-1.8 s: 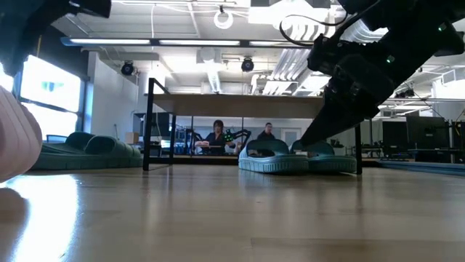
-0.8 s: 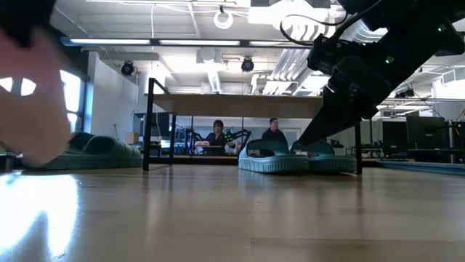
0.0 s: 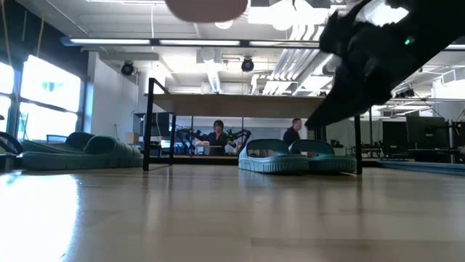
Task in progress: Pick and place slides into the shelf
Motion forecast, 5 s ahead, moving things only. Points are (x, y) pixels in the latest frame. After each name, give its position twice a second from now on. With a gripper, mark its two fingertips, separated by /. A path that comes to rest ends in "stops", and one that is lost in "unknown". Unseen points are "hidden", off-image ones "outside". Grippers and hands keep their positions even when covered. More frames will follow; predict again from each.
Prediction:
pink slide sandal: (206, 3) (220, 87) (233, 145) (235, 154) (233, 156) (231, 156) stops
robot's left gripper: outside (198, 90)/(198, 90) (227, 122)/(227, 122) (227, 129)/(227, 129) (227, 131)/(227, 133) (225, 129)/(224, 141) (227, 110)/(223, 129) (212, 33)/(202, 42) outside outside outside
robot's right gripper: (306, 128)/(306, 128) (327, 105)/(327, 105) (335, 109)/(335, 109) (336, 109)/(336, 109) (337, 110)/(337, 110) (337, 111)/(337, 111) (338, 112)/(338, 112) (338, 92)/(338, 92) (259, 99)/(259, 99) (218, 140)/(218, 140) (230, 160)/(230, 160)

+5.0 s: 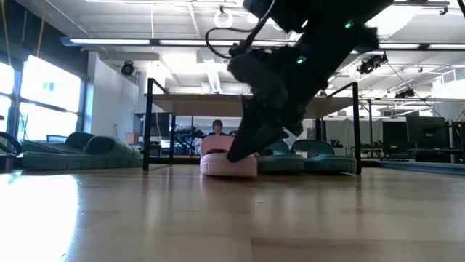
robot's right gripper: (230, 160)/(230, 160) (227, 159)/(227, 159) (226, 158)/(226, 158) (199, 140)/(199, 141) (197, 138)/(197, 138) (198, 136)/(198, 136) (198, 136)/(198, 136) (198, 137)/(198, 137) (199, 137)/(199, 137) (202, 140)/(202, 141) (204, 143)/(204, 143)

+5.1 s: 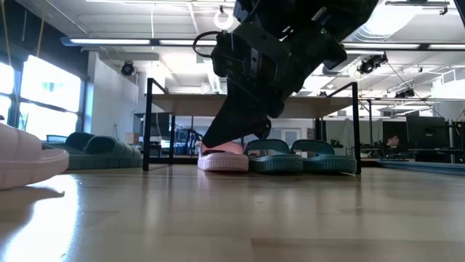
pink slide sandal: (14, 159) (14, 159) (24, 156) (57, 132) (93, 104) (123, 107) (130, 127) (147, 135) (157, 139) (155, 151) (155, 156)
robot's left gripper: outside outside outside (53, 121)/(50, 123) (129, 94)/(129, 95) (152, 98)/(152, 98) (143, 124)/(143, 124) (154, 128)/(154, 128) (163, 130)/(164, 134) (155, 131)/(157, 138) (159, 113)/(161, 120)
robot's right gripper: (205, 144)/(205, 144) (205, 144)/(205, 144) (205, 145)/(205, 145) (222, 137)/(222, 137) (287, 66)/(287, 66) (329, 67)/(329, 67) (358, 64)/(358, 64) (365, 63)/(365, 63) (366, 62)/(366, 62) (362, 61)/(362, 61) (359, 60)/(359, 60)

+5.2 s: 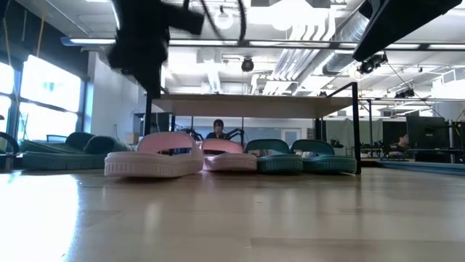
pink slide sandal: (155, 156) (155, 156) (156, 156) (159, 156) (163, 156) (164, 156) (166, 155) (169, 155) (171, 154) (174, 155) (175, 155)
teal slide sandal: (272, 157) (272, 157) (272, 157) (271, 157) (271, 157) (271, 157) (271, 157) (271, 157) (267, 157) (262, 156) (262, 156)
teal slide sandal: (321, 158) (321, 158) (321, 158) (321, 158) (321, 158) (321, 158) (321, 158) (320, 158) (316, 158) (311, 157) (311, 157)
robot's left gripper: (155, 90)/(155, 96) outside (74, 153)/(71, 153) (128, 172)/(128, 172) (144, 174)/(144, 175) (151, 173)/(151, 173) (161, 169)/(161, 169) (167, 167)/(167, 167) (174, 164)/(174, 164) stops
robot's right gripper: (358, 59)/(358, 59) (335, 66)/(335, 66) (324, 98)/(324, 98) (302, 106)/(302, 106) (269, 64)/(269, 64) (289, 88)/(289, 88) (301, 98)/(301, 98) (306, 112)/(306, 112) stops

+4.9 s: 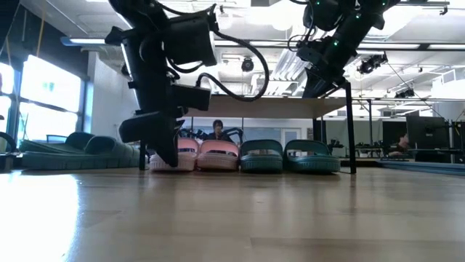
robot's left gripper: (174, 164)/(174, 164) (175, 163)/(175, 163) (189, 153)/(189, 153) (219, 124)/(219, 124) (219, 135)/(219, 135) (218, 140)/(218, 140) (216, 137)/(216, 137) (189, 144)/(189, 144) (160, 167)/(160, 167) (168, 162)/(168, 162) (170, 160)/(170, 160)

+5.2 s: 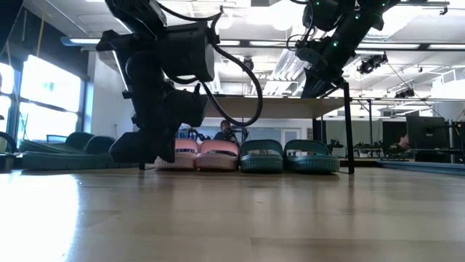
robot's left gripper: (171, 159)/(171, 159) (170, 146)/(170, 146) (178, 63)/(178, 63) (169, 42)/(169, 42) (145, 46)/(145, 46) (126, 70)/(126, 70) (127, 71)/(127, 71) (128, 70)/(128, 70) (131, 70)/(131, 70) (105, 70)/(105, 70) (86, 66)/(86, 66)
robot's right gripper: (303, 112)/(303, 112) (303, 112)/(303, 112) (302, 104)/(302, 104) (304, 81)/(304, 81) (315, 56)/(315, 56) (265, 130)/(265, 130) (257, 157)/(257, 157) (258, 160)/(258, 160) (257, 134)/(257, 134) (243, 81)/(243, 81) (245, 69)/(245, 69)

